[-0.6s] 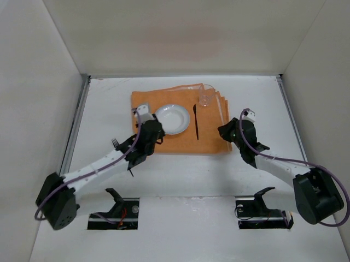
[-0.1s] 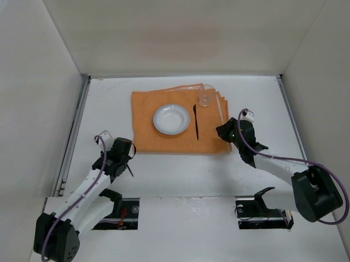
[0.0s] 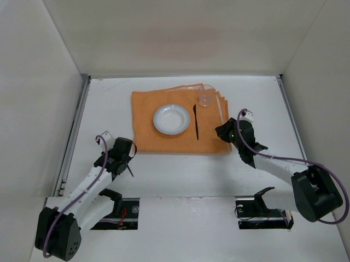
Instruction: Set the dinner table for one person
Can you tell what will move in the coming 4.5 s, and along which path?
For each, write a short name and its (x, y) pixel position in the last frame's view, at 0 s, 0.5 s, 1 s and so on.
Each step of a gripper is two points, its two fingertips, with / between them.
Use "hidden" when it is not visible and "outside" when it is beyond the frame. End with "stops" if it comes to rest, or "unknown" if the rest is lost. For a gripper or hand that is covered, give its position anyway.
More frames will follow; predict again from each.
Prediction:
black fork: (123, 157) (123, 157) (123, 155) (144, 130) (145, 123) stops
left gripper: (117, 153)/(129, 157) (120, 155)/(127, 156) (120, 154)/(125, 153) (142, 126)/(147, 127) (143, 121)/(148, 121) (144, 121)/(150, 121) (143, 120)/(151, 124) (134, 116)/(146, 135) (105, 134)/(125, 146) (104, 135)/(125, 145)
right gripper: (215, 129)/(219, 136) (214, 129)/(217, 137) (213, 129)/(217, 138) (213, 130)/(216, 138) (212, 131)/(215, 139) (211, 131)/(214, 139) (211, 131)/(214, 139) (212, 129)/(215, 138) (229, 127)/(229, 136) (230, 128)/(230, 137)

